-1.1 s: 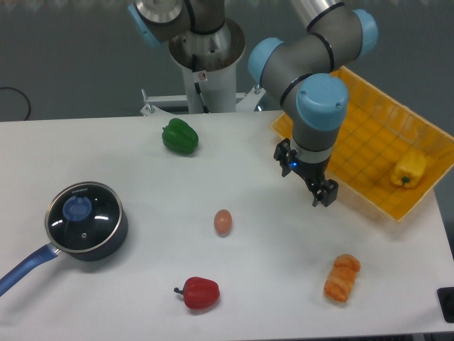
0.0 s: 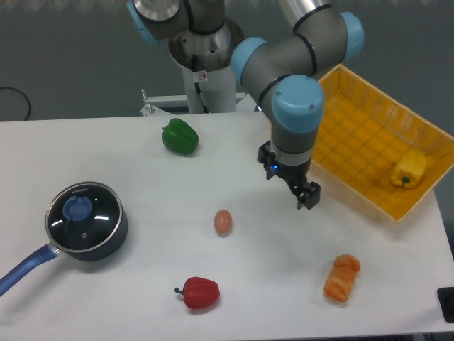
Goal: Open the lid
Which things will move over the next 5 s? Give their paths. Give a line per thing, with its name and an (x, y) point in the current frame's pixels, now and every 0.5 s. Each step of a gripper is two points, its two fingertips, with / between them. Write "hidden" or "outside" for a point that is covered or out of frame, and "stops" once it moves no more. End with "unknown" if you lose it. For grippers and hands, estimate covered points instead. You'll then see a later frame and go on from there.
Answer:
gripper: (299, 205)/(272, 177) (262, 208)/(226, 190) (204, 207)/(166, 196) (159, 204)/(121, 196) (120, 195)/(82, 186) (102, 207)/(66, 198) (102, 210)/(67, 201) (96, 209)/(61, 200) (97, 211)/(62, 202) (98, 213)/(63, 204) (98, 217)/(64, 208)

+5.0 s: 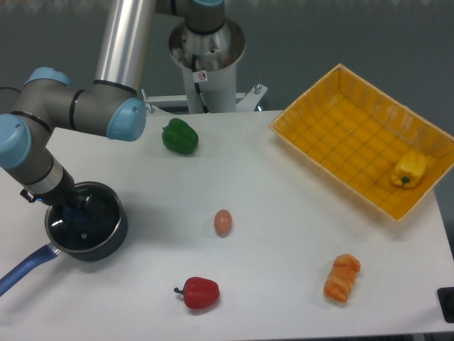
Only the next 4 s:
glass lid with blue knob: (83, 217) (84, 217) (83, 217) (80, 214) (93, 209) (120, 202) (159, 194) (214, 182) (270, 171)
gripper: (98, 217)/(64, 208) (98, 219)/(65, 210) (95, 218)/(69, 211) (92, 217)/(71, 211) (89, 213)/(71, 208) (110, 203)/(93, 197) (182, 198)/(164, 191) (254, 182)/(237, 173) (288, 172)/(272, 161)

